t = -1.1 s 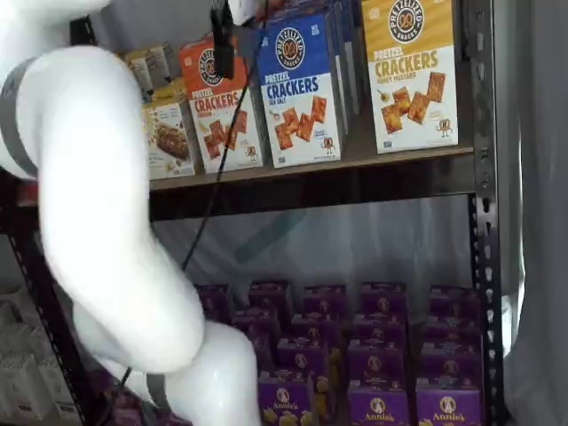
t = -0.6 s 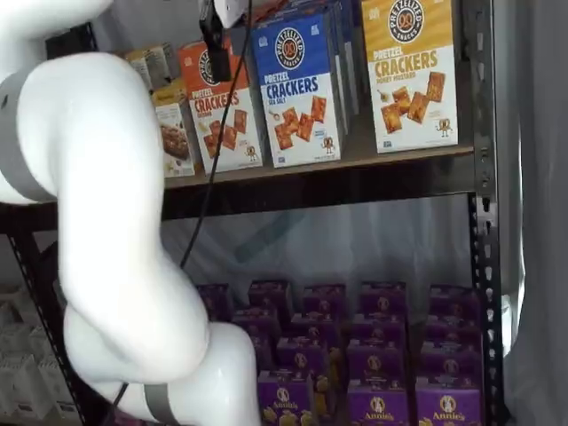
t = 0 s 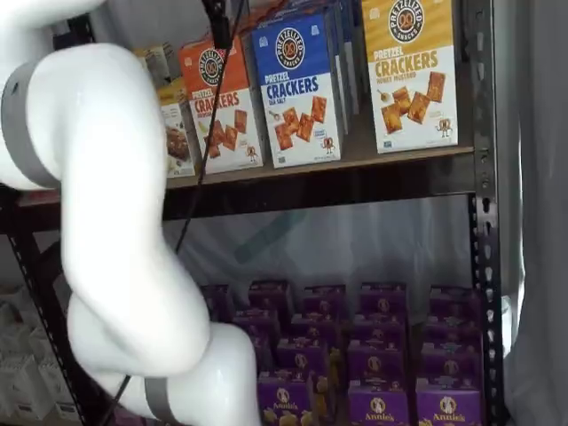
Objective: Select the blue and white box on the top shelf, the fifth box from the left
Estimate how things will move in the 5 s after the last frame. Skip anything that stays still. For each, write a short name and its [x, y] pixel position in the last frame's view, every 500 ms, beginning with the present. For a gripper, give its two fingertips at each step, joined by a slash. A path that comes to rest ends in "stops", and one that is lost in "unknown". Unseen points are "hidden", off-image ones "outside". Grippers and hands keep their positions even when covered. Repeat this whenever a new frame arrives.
blue and white pretzel crackers box: [299, 91] [299, 91] [299, 91] [299, 91] [298, 91] [297, 92] [297, 93] [297, 92] [294, 92] [285, 93] [278, 96]
robot gripper: [222, 48]/[228, 44] [252, 33]/[258, 30] [265, 38]/[270, 35] [273, 47]/[279, 44] [281, 57]/[288, 53] [281, 65]/[287, 61] [280, 71]/[286, 67] [281, 70]/[287, 66] [278, 69]/[284, 65] [269, 68]/[276, 64] [261, 69]/[268, 66]

